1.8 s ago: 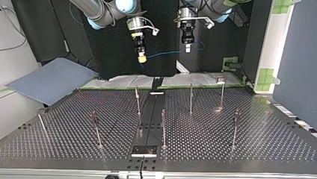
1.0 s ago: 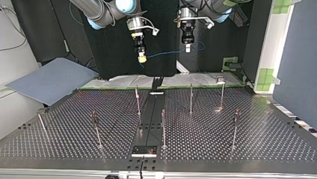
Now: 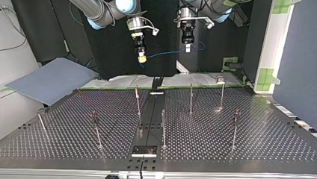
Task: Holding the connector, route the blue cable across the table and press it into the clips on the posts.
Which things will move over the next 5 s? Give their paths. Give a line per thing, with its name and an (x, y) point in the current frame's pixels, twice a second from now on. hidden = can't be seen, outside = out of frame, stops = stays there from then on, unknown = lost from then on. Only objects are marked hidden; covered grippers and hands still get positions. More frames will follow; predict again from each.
yellow connector: (143, 59) (143, 59) (143, 59) (143, 59) (143, 59) (143, 59) (143, 59) (143, 59) (143, 59) (149, 51) (149, 51)
robot's right gripper: (143, 59) (143, 59) (143, 59) (143, 59) (143, 59) (143, 59) (143, 59) (143, 59) (143, 59) (148, 51) (148, 50)

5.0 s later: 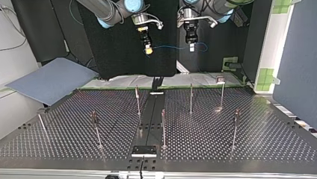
blue cable: (187, 47) (188, 46) (189, 50) (192, 51) (197, 54) (203, 58) (209, 64) (215, 72) (221, 81) (229, 89) (236, 96)
yellow connector: (149, 51) (149, 51) (151, 57) (156, 63) (162, 68) (168, 73) (176, 79) (182, 86) (188, 94) (194, 103) (200, 109)
robot's left gripper: (191, 50) (193, 48) (190, 53) (197, 55) (201, 59) (209, 62) (218, 67) (226, 78) (231, 85) (242, 92) (251, 100)
robot's right gripper: (148, 50) (148, 50) (149, 55) (154, 61) (162, 67) (169, 72) (176, 76) (182, 85) (188, 91) (193, 101) (200, 107)

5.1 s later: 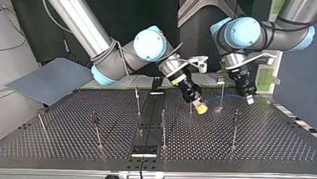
blue cable: (237, 96) (241, 97) (239, 101) (239, 105) (240, 108) (241, 112) (237, 118) (236, 118) (235, 117) (231, 116) (230, 115)
yellow connector: (202, 108) (203, 107) (199, 109) (196, 111) (193, 114) (190, 116) (186, 123) (183, 124) stops
robot's left gripper: (251, 102) (257, 104) (254, 108) (257, 116) (270, 121) (276, 132) (267, 135) (266, 134) (269, 124) (264, 108) (250, 99)
robot's right gripper: (201, 106) (203, 104) (199, 106) (197, 107) (192, 110) (191, 112) (186, 120) (184, 121) stops

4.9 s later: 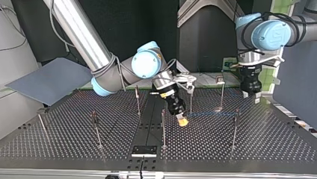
blue cable: (230, 115) (229, 115) (228, 115) (228, 115) (228, 115) (227, 118) (227, 118) (226, 113) (224, 104) (221, 94) (219, 86)
yellow connector: (183, 122) (181, 122) (180, 122) (180, 123) (180, 123) (180, 123) (180, 123) (180, 121) (179, 112) (177, 101) (173, 91)
robot's left gripper: (252, 99) (248, 100) (237, 102) (230, 108) (225, 116) (221, 127) (221, 128) (222, 121) (224, 109) (217, 92) (211, 79)
robot's right gripper: (183, 118) (181, 118) (180, 119) (180, 119) (180, 119) (180, 119) (180, 119) (180, 119) (182, 111) (177, 98) (172, 87)

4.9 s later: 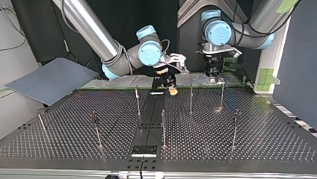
blue cable: (219, 87) (216, 85) (215, 86) (214, 88) (212, 89) (211, 91) (211, 93) (211, 95) (210, 95) (210, 93) (210, 89)
yellow connector: (173, 91) (171, 87) (169, 87) (166, 89) (164, 90) (162, 92) (160, 93) (158, 95) (155, 96) (153, 98) (152, 98)
robot's left gripper: (212, 81) (206, 80) (206, 82) (203, 88) (201, 90) (201, 95) (204, 100) (208, 105) (210, 101) (209, 93) (202, 85)
robot's right gripper: (173, 89) (170, 83) (169, 84) (166, 86) (164, 87) (162, 89) (159, 90) (158, 92) (156, 93) (153, 96) (153, 95)

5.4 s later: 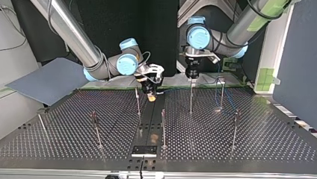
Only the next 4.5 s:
blue cable: (209, 87) (208, 86) (207, 88) (207, 89) (207, 89) (207, 89) (207, 89) (206, 88) (204, 88) (201, 94)
yellow connector: (152, 98) (152, 98) (152, 98) (152, 98) (152, 98) (152, 98) (152, 98) (149, 102) (145, 105) (141, 108)
robot's left gripper: (191, 83) (169, 82) (173, 80) (172, 88) (174, 93) (179, 94) (181, 96) (182, 93) (180, 93) (182, 98)
robot's right gripper: (153, 95) (153, 95) (153, 95) (153, 95) (153, 95) (153, 95) (153, 95) (151, 97) (147, 101) (143, 104)

